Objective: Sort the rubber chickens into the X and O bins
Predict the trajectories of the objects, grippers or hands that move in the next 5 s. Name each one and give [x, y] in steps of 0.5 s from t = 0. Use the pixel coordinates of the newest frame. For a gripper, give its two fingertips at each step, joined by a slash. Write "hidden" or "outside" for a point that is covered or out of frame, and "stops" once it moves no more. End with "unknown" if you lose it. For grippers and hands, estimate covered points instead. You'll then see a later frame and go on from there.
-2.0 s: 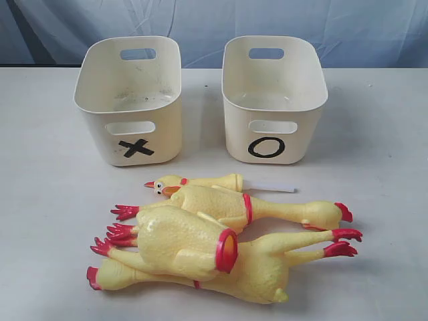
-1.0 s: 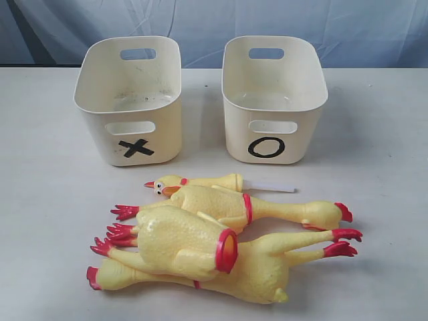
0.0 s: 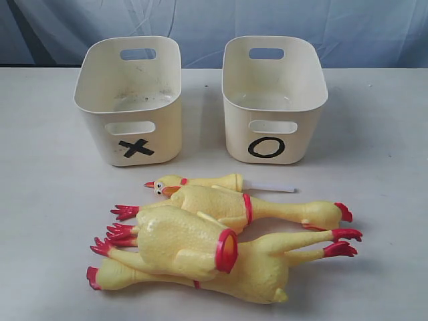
headless rubber chicken body: [173, 242] [173, 242] [173, 242] [173, 242] [173, 242] [173, 242] [173, 242] [168, 232] [148, 143] [128, 37] hidden
robot's right gripper: outside outside [371, 61]/outside [349, 58]/[405, 70] [326, 153]/[370, 136] [298, 201]/[324, 175] [229, 225]/[238, 181] [191, 268]/[201, 219] [188, 226]/[195, 198] outside [112, 22]/[136, 26]

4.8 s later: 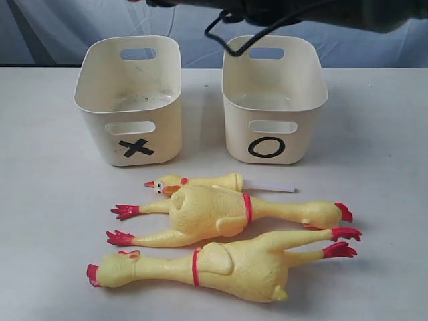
headless rubber chicken body: hidden hidden [127, 80] [147, 89] [154, 90] stops
whole rubber chicken: [227, 266] [227, 265] [227, 265] [227, 265] [227, 266] [226, 268] [227, 231] [252, 40] [306, 22] [311, 75] [311, 86]
robot's right gripper: outside [117, 69]/[138, 71] [96, 58]/[127, 60] outside [271, 222]/[282, 186] [286, 272]/[288, 231] [262, 252]/[264, 232] outside [303, 23]/[319, 17] [319, 80]/[333, 73] [323, 85]/[336, 77]

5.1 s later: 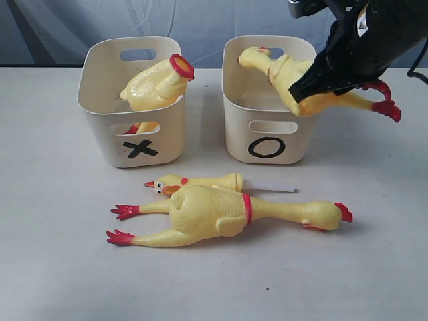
whole rubber chicken: [310, 86] [304, 83] hidden [298, 84] [298, 84] hidden hidden [298, 84] stops
whole rubber chicken: [226, 215] [226, 215] [226, 215] [226, 215] [226, 215] [226, 215] [226, 215] [224, 222] [168, 132] [186, 50] [235, 27]
rubber chicken head with white tube: [214, 185] [214, 185] [214, 185] [214, 185] [214, 185] [214, 185] [214, 185] [215, 191] [214, 195] stops
robot's right gripper: [321, 87]/[339, 75] [321, 55]/[362, 30] [237, 124]/[260, 85] [208, 181]/[225, 148] [188, 200]/[202, 170] [165, 208]/[180, 178] [174, 210]/[189, 180] [184, 213]/[194, 195] [162, 123]/[168, 114] outside outside

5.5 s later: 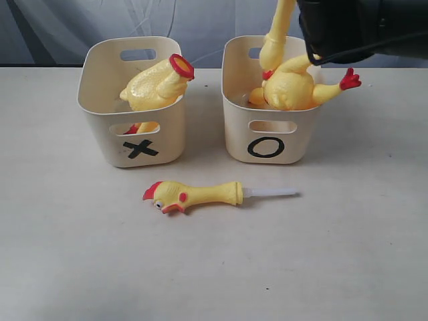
whole rubber chicken: [284, 3] [279, 20] [279, 36] [280, 46] stops
rubber chicken head with white tube: [214, 195] [214, 195] [214, 195] [214, 195] [214, 195] [214, 195] [214, 192] [210, 196] [149, 131] [126, 28] [163, 3]
robot's right gripper: outside outside outside outside [103, 61]/[125, 35] [207, 192]/[211, 168] [209, 203]/[213, 184] [209, 202]/[212, 191] [160, 149]/[167, 138] outside outside

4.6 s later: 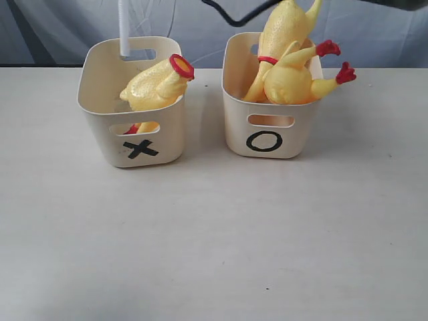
headless rubber chicken body: [154, 90] [154, 90] [154, 90] [154, 90] [139, 88] [127, 92] [120, 92] stops
rubber chicken head with white tube: [124, 7] [173, 2] [194, 3] [179, 5] [162, 10] [156, 27] [168, 45] [177, 54] stops
cream bin marked X: [132, 102] [132, 102] [132, 102] [132, 102] [132, 102] [112, 104] [103, 104] stops
robot's right gripper: outside outside outside outside [154, 4]/[165, 9] [143, 28]/[158, 33] outside/[162, 5] outside outside outside outside

